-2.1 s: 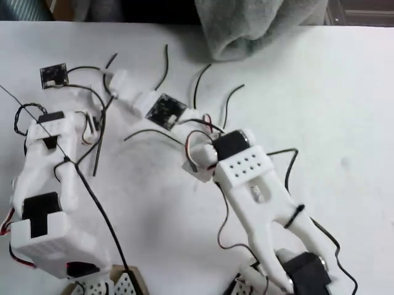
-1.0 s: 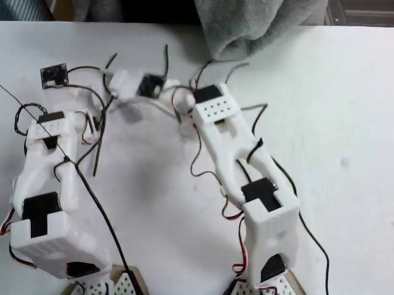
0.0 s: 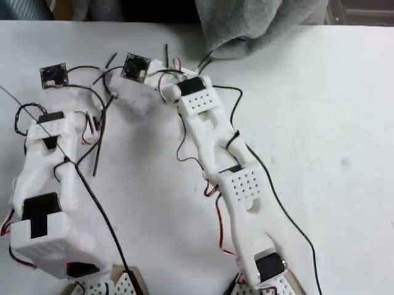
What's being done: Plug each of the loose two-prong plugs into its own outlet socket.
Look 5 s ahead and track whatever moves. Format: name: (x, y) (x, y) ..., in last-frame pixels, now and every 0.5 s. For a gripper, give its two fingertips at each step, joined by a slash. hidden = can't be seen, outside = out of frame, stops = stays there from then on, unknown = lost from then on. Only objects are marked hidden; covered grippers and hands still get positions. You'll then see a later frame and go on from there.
white socket with curved black lead: (143, 81) (153, 77) stops
white socket with black lead: (191, 101) (196, 100) (196, 100) hidden hidden hidden (241, 114) (206, 175) (207, 181) (209, 182) (211, 183)
right gripper: (165, 100)/(179, 88) (167, 96)/(182, 87) (173, 103)/(190, 95) (181, 103)/(197, 96) (190, 98)/(204, 93) (227, 68)/(241, 63) (238, 126)/(253, 120) (208, 197)/(222, 187) (213, 208)/(228, 199) (214, 206)/(230, 196) (223, 207)/(239, 195)

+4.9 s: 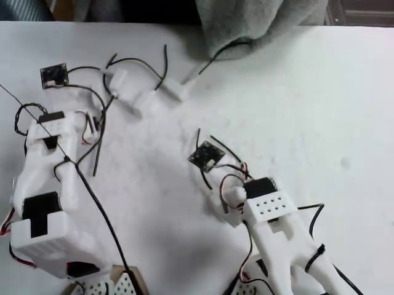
white socket with black lead: (211, 183) (212, 183) (212, 183) (210, 182) (201, 186) (202, 185) (215, 182) (228, 178) (210, 199) stops
right gripper: (216, 208)/(233, 197) (249, 202)/(265, 189) (248, 184)/(264, 172) (220, 208)/(233, 194) (200, 215)/(209, 200) (195, 211)/(203, 195) (218, 207)/(227, 193) (241, 204)/(251, 190) (226, 217)/(235, 201) (221, 212)/(229, 195) (223, 217)/(232, 200)

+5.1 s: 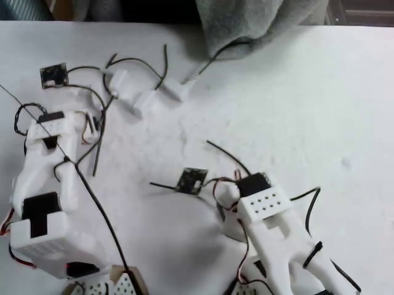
white socket with black lead: (208, 201) (208, 201) (202, 146) (193, 134) (200, 134) stops
right gripper: (224, 218)/(233, 202) (223, 216)/(231, 202) (207, 171)/(220, 160) (185, 161)/(203, 160) (185, 154)/(203, 161) (204, 134)/(222, 137) (222, 114)/(240, 114) (238, 126)/(255, 123) (253, 161)/(268, 153) (259, 185)/(274, 175) (261, 195)/(276, 184)

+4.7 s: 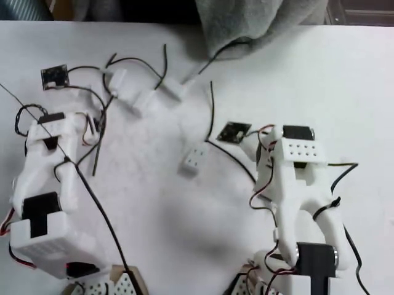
white plug with black lead: (246, 173) (246, 173) (246, 173) (246, 173) (246, 173) (246, 173) (246, 173) (246, 173) (246, 173) (246, 173) (236, 168)
right gripper: (260, 192)/(275, 182) (261, 197)/(276, 186) (274, 199)/(287, 189) (273, 200)/(285, 190) (268, 202)/(279, 190) (265, 202)/(276, 191) (265, 201)/(275, 191) (265, 201)/(275, 191) (265, 200)/(274, 191) (266, 200)/(273, 192) (250, 187)/(256, 180)

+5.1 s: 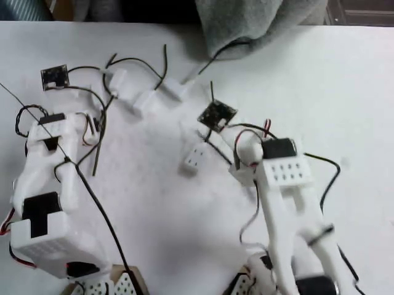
white plug with black lead: (234, 167) (234, 167) (233, 167) (232, 168) (231, 169) (231, 169) (231, 170) (233, 156) (237, 98) (215, 84) (179, 72)
left gripper: (78, 114)/(96, 116) (87, 119)/(109, 120) (94, 123)/(120, 123) (91, 124)/(117, 124) (89, 125)/(114, 125) (87, 126)/(113, 125) (87, 126)/(113, 125) (88, 126)/(113, 125) (98, 126)/(123, 127) (130, 131)/(154, 137) (154, 138)/(175, 149)
right gripper: (246, 184)/(253, 178) (245, 181)/(252, 175) (243, 179)/(251, 173) (243, 184)/(252, 178) (244, 189)/(252, 183) (244, 192)/(253, 186) (245, 193)/(253, 187) (246, 181)/(254, 176) (244, 130)/(253, 126) (219, 122)/(228, 118) (190, 117)/(199, 112)

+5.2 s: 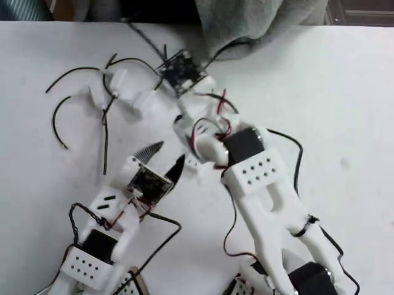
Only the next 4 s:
white plug with black lead: (165, 68) (152, 78) (158, 85) (200, 146) (219, 160) (212, 165) (217, 143) (233, 120) (247, 125)
left gripper: (163, 141)/(184, 154) (168, 130)/(190, 144) (172, 135)/(193, 149) (169, 130)/(190, 141) (166, 130)/(190, 140) (158, 126)/(182, 135) (122, 124)/(146, 125) (80, 127)/(103, 121) (63, 129)/(85, 121)
right gripper: (179, 115)/(188, 110) (168, 128)/(180, 120) (168, 123)/(179, 116) (176, 145)/(187, 138) (186, 160)/(198, 150) (187, 166)/(199, 157) (197, 152)/(210, 146) (214, 142)/(227, 139) (226, 149)/(238, 151)

